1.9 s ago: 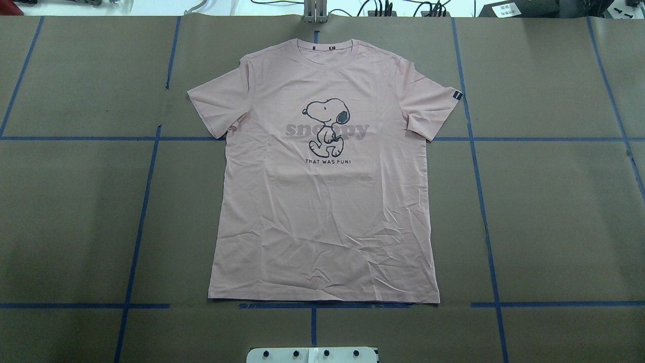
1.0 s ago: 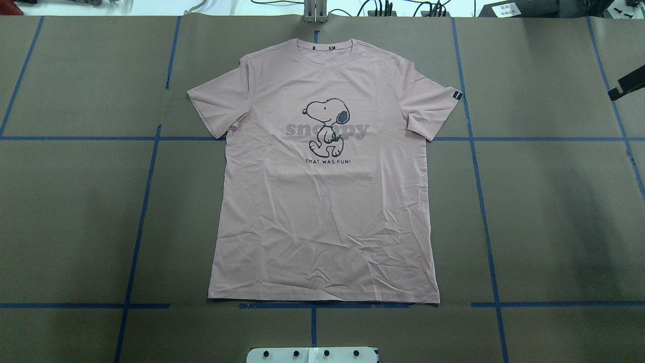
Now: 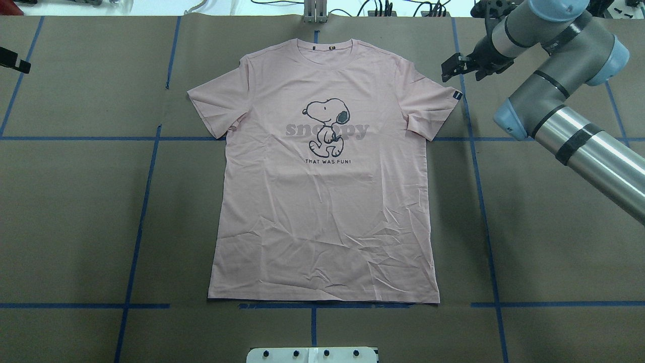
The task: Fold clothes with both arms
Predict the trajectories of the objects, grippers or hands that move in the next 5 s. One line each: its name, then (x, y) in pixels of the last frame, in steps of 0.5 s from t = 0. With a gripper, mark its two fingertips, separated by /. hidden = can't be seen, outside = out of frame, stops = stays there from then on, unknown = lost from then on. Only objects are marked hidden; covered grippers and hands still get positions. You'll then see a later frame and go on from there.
robot's left gripper: outside/(27, 69) outside/(31, 65) outside/(31, 64) outside/(31, 63) outside/(31, 63) outside/(31, 64) outside/(30, 65) outside/(29, 66) outside/(30, 65) (37, 62)/(74, 66) (141, 95)/(176, 90)
robot's right gripper: (445, 79)/(476, 77) (441, 89)/(471, 87) (442, 97)/(471, 95) (446, 99)/(465, 97) (448, 98)/(457, 97) (441, 90)/(441, 90) (410, 94)/(410, 94) (373, 81)/(374, 81) (357, 81)/(359, 80) (341, 85)/(368, 82) (378, 104)/(418, 105)

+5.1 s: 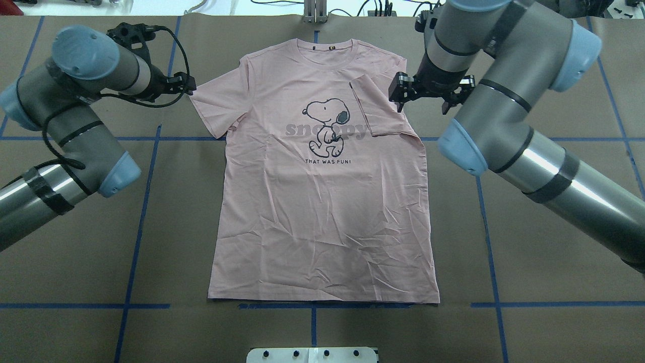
robot's left gripper: (153, 97)/(189, 91) (171, 93)/(203, 88) (176, 92)/(204, 87) (181, 91)/(205, 87) (186, 93)/(203, 90) (195, 90)/(200, 90) (218, 82)/(218, 82) (270, 89)/(270, 89) (285, 94)/(286, 94) (282, 93)/(300, 87) (248, 117)/(281, 106)
robot's right gripper: (396, 109)/(436, 111) (435, 124)/(477, 126) (442, 125)/(484, 128) (443, 124)/(485, 127) (443, 124)/(485, 127) (444, 124)/(486, 127) (443, 124)/(485, 127) (443, 124)/(485, 127) (442, 124)/(485, 127) (441, 123)/(483, 126) (448, 142)/(487, 147)

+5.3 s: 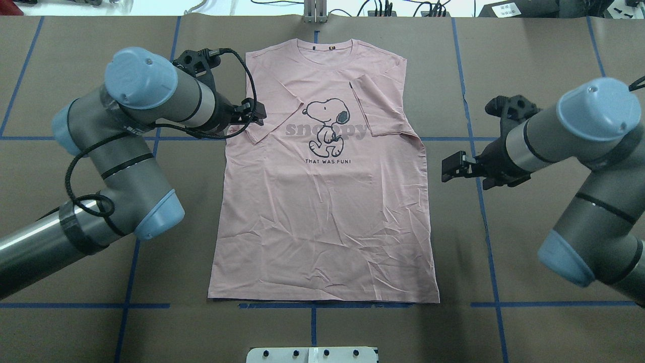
robot's left gripper: (228, 131)/(263, 120) (192, 160)/(231, 152) (190, 163)/(229, 156) (190, 164)/(229, 156) (191, 164)/(230, 157) (191, 164)/(230, 157) (193, 167)/(232, 160) (196, 171)/(235, 164) (198, 172)/(236, 165) (202, 196)/(241, 186) (210, 265)/(248, 249)
robot's right gripper: (445, 173)/(483, 179) (416, 245)/(454, 252) (416, 282)/(454, 287) (416, 286)/(454, 291) (416, 290)/(453, 294) (422, 293)/(446, 296) (424, 294)/(445, 296) (425, 295)/(440, 297) (431, 296)/(434, 296) (432, 291)/(433, 291) (432, 288)/(433, 288)

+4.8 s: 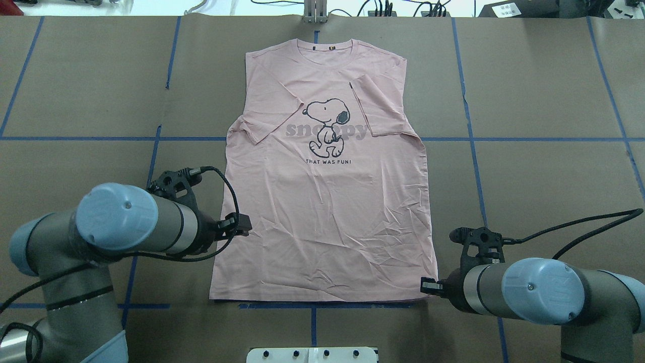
pink Snoopy T-shirt: (324, 175) (324, 175) (324, 175) (324, 175) (325, 176) (327, 178) (328, 180) (326, 216) (322, 248) (319, 233) (316, 208)
robot's left gripper: (208, 243)/(246, 229) (210, 288)/(247, 271) (197, 295)/(233, 279) (195, 301)/(230, 286) (206, 299)/(227, 289) (223, 294)/(224, 294) (222, 295)/(223, 294) (210, 341)/(211, 340) outside (194, 329)/(195, 329) (193, 230)/(194, 230)
robot's right gripper: (433, 289)/(434, 289) (431, 288)/(432, 288) (430, 287)/(431, 287) (431, 286)/(432, 286) (432, 285)/(433, 285) (433, 284)/(434, 284) (437, 293)/(439, 293) (449, 333)/(450, 334) (456, 362)/(457, 362) (428, 295)/(429, 296) (413, 210)/(414, 210)

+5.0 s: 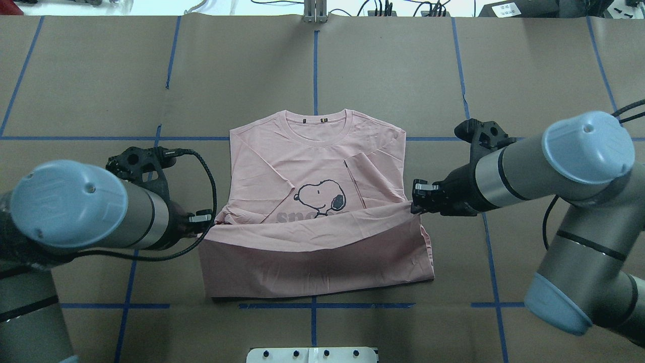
pink Snoopy T-shirt: (316, 209) (316, 196) (314, 188) stops
robot's left gripper: (192, 234)/(193, 234) (203, 169)/(204, 168) (200, 145)/(201, 145) (201, 141)/(202, 141) (208, 139)/(208, 139) (211, 139)/(212, 139) (198, 143)/(226, 133) (195, 143)/(230, 131) (199, 147)/(235, 135) (205, 153)/(240, 139) (208, 156)/(243, 142)
robot's right gripper: (414, 214)/(415, 214) (404, 152)/(405, 152) (402, 130)/(402, 130) (404, 126)/(405, 127) (402, 129)/(403, 129) (400, 134)/(402, 134) (391, 131)/(412, 139) (382, 136)/(416, 149) (389, 186)/(424, 198) (398, 216)/(433, 225) (402, 222)/(432, 231)

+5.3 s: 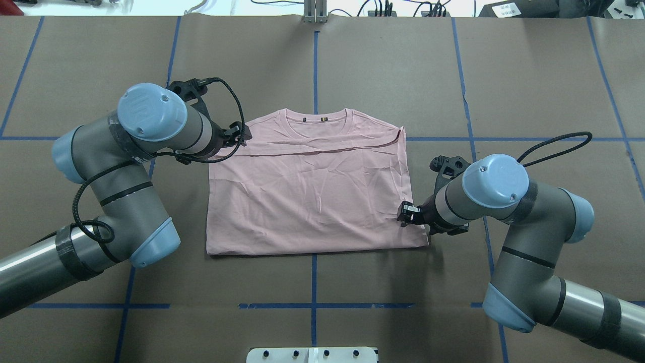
pink Snoopy T-shirt: (313, 186) (313, 186) (327, 195) (346, 210) (354, 222) (362, 233) (369, 242) stops
robot's left gripper: (208, 156)/(243, 143) (206, 157)/(242, 144) (207, 157)/(242, 143) (209, 158)/(244, 145) (216, 163)/(251, 150) (235, 222)/(269, 202) (241, 269)/(272, 245) (239, 281)/(271, 255) (239, 278)/(263, 258) (250, 268)/(255, 264) (250, 251)/(250, 251)
robot's right gripper: (404, 224)/(428, 231) (415, 228)/(416, 228) (429, 235)/(430, 236) (457, 287)/(457, 287) (453, 341)/(469, 344) (437, 305)/(477, 317) (421, 279)/(461, 292) (417, 275)/(458, 289) stops

